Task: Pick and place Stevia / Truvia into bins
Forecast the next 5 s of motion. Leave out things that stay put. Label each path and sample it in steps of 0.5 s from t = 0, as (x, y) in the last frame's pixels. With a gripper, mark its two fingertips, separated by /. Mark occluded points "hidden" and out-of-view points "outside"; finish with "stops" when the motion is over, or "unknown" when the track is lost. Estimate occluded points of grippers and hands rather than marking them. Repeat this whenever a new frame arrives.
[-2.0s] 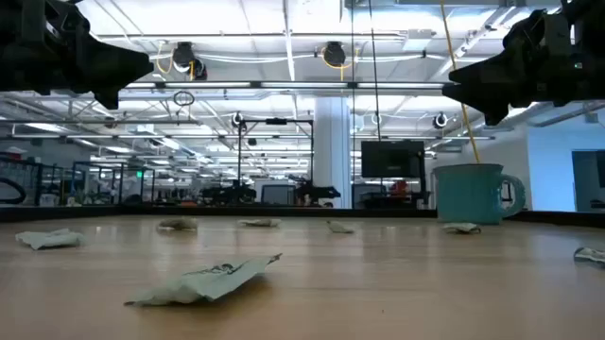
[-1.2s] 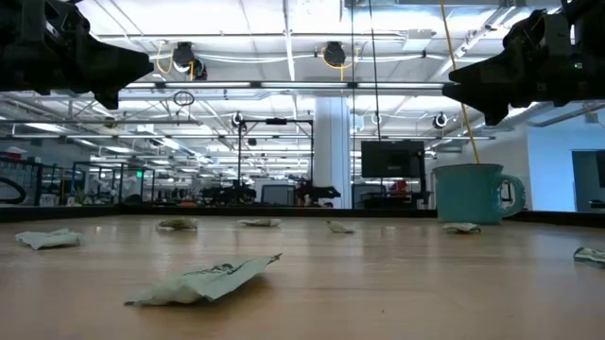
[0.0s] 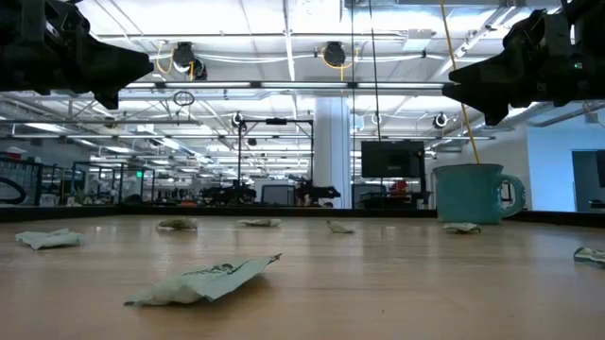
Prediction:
robot's left gripper: (153, 65)/(148, 58) (153, 65)/(148, 58) (153, 65)/(148, 58) (153, 66)/(148, 58) (153, 65)/(148, 58) (155, 69)/(152, 62) (155, 66)/(152, 57) (157, 66)/(155, 58) (159, 150)/(158, 147) (184, 184)/(176, 186) (194, 203)/(188, 205)
robot's right gripper: (451, 81)/(445, 93) (451, 81)/(445, 94) (451, 81)/(445, 94) (451, 81)/(445, 94) (451, 81)/(445, 94) (451, 81)/(445, 94) (450, 76)/(445, 89) (448, 65)/(442, 77) (440, 79)/(437, 85) (438, 89)/(435, 93) (438, 90)/(435, 94)

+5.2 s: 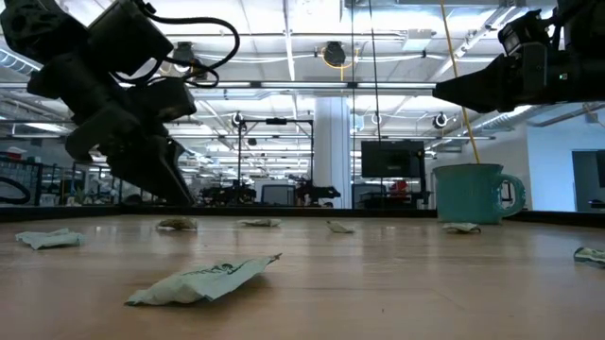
sweetener packet: (178, 225) (178, 225) (177, 225) (189, 208) hidden hidden hidden hidden hidden hidden hidden
robot's left gripper: (191, 204)/(186, 204) (192, 211)/(179, 216) (191, 231)/(184, 235) (204, 210)/(204, 210) (122, 114)/(121, 113) outside outside outside outside outside outside
robot's right gripper: (438, 90)/(435, 94) (438, 90)/(435, 94) (438, 90)/(435, 94) (438, 97)/(435, 101) (438, 96)/(435, 100) (438, 97)/(435, 99) (438, 97)/(435, 99) (438, 97)/(435, 99) (438, 86)/(435, 90) (438, 78)/(435, 81) (412, 90)/(407, 94)

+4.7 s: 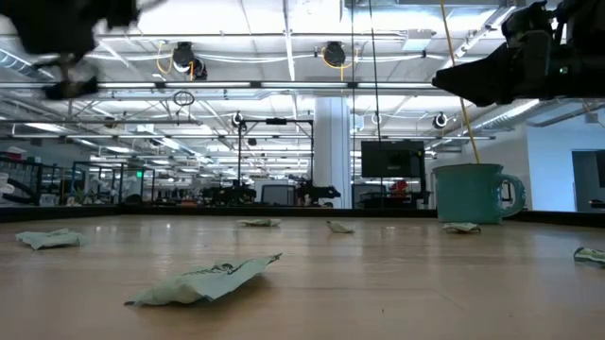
sweetener packet: (461, 228) (461, 228) (461, 228) (456, 228) (442, 229) (432, 222) (406, 190) (371, 141) (355, 114) (352, 102) (349, 91)
robot's left gripper: (91, 36)/(90, 35) (216, 23)/(216, 23) (230, 80)/(230, 79) (243, 90)/(245, 91) (249, 83)/(251, 83) (252, 80)/(253, 79) (271, 88)/(271, 83) (328, 106)/(332, 101) (336, 99)/(341, 88) (339, 89)/(345, 78) (340, 88)/(340, 88)
robot's right gripper: (437, 77)/(433, 83) (423, 146)/(415, 145) (474, 199)/(455, 194) (465, 225)/(445, 216) (462, 240)/(443, 234) (438, 220)/(431, 219) (406, 186)/(406, 186) (368, 138)/(367, 138) (355, 102)/(355, 101) (354, 97)/(353, 97) (353, 92)/(353, 91)

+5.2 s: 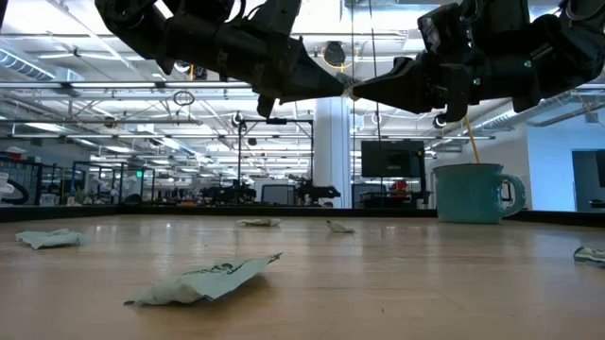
sweetener packet: (348, 86) (320, 88) (17, 90) hidden hidden hidden hidden hidden hidden hidden hidden
sweetener packet: (259, 223) (259, 223) (259, 223) (259, 223) (259, 223) (259, 223) (259, 223) (258, 223) (257, 223) (258, 221) (260, 176)
robot's left gripper: (340, 88)/(340, 88) (307, 90)/(307, 90) outside outside outside outside (118, 136)/(119, 132) (130, 135)/(132, 132) (135, 133)/(137, 129) (155, 125)/(158, 120) (169, 122)/(169, 119)
robot's right gripper: (353, 92)/(352, 91) (354, 107)/(352, 102) (354, 110)/(352, 102) (353, 110)/(352, 102) (345, 103)/(345, 97) (339, 126)/(331, 122) (284, 201)/(279, 191) (273, 228)/(272, 216) (274, 228)/(273, 222) (274, 224)/(274, 224) (265, 173)/(265, 173)

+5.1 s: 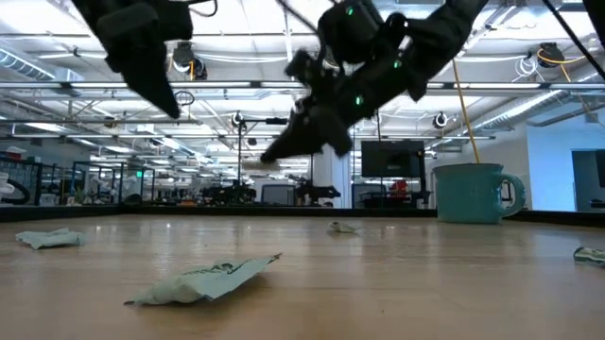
sweetener packet: (261, 165) (257, 116) (253, 107) (252, 105) (252, 106) hidden hidden hidden hidden hidden hidden
robot's left gripper: (182, 116)/(182, 113) (238, 111)/(234, 111) (244, 116)/(241, 116) (249, 110)/(247, 110) (247, 110)/(247, 110) (111, 116)/(110, 115) outside outside outside outside (8, 36)/outside
robot's right gripper: (266, 156)/(266, 156) (265, 105)/(265, 105) (261, 95)/(261, 95) (261, 95)/(261, 95) (260, 90)/(259, 95) (265, 97)/(262, 106) (271, 109)/(267, 117) (271, 109)/(267, 117) (268, 103)/(264, 110) (268, 103)/(264, 109) (264, 96)/(260, 102)

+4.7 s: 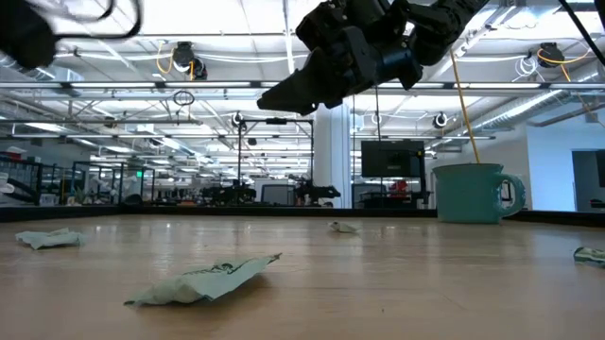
sweetener packet: (343, 228) (343, 228) (343, 228) (343, 228) (342, 227) (341, 227) (338, 224) (322, 159) (311, 107) (308, 89) (305, 86)
robot's left gripper: outside outside (78, 139)/(69, 133) (176, 148)/(168, 145) (205, 148)/(201, 146) (214, 151)/(210, 150) (218, 151)/(214, 151) (261, 128)/(261, 128) (296, 94)/(290, 94) (304, 90)/(300, 90) (306, 87)/(306, 87)
robot's right gripper: (266, 99)/(262, 105) (268, 103)/(264, 109) (349, 153)/(338, 159) (350, 187)/(338, 181) (337, 214)/(329, 206) (344, 226)/(338, 219) (338, 220)/(338, 220) (318, 139)/(318, 139) (316, 92)/(316, 92) (313, 66)/(313, 66) (312, 60)/(312, 60)

